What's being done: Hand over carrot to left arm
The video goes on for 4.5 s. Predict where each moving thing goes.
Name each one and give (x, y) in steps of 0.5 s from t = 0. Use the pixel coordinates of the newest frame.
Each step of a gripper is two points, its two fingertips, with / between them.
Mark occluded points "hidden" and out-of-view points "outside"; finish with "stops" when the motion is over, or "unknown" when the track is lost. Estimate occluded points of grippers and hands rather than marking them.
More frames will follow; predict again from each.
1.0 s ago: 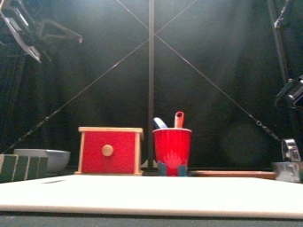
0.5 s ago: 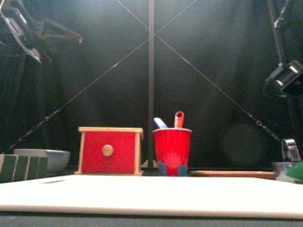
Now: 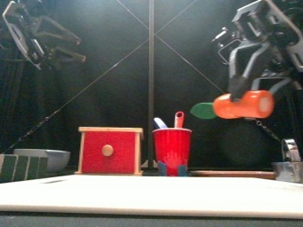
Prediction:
orange toy carrot: (237, 106) (178, 91) (142, 89) (123, 87) (119, 87) (118, 87) (116, 87) (115, 87) (113, 87) (113, 87)
left gripper: (79, 42)/(84, 59) (88, 44)/(93, 63) (91, 50)/(96, 66) (98, 57)/(98, 76) (104, 61)/(98, 84) (108, 65)/(99, 88) (111, 67)/(100, 92) (112, 69)/(102, 93) (108, 74)/(103, 88) (105, 77)/(103, 85)
right gripper: (234, 100)/(247, 105) (174, 84)/(185, 96) (136, 82)/(146, 95) (116, 80)/(125, 94) (112, 80)/(121, 93) (110, 79)/(119, 93) (109, 79)/(118, 93) (109, 80)/(117, 93) (107, 81)/(115, 93) (106, 81)/(114, 93)

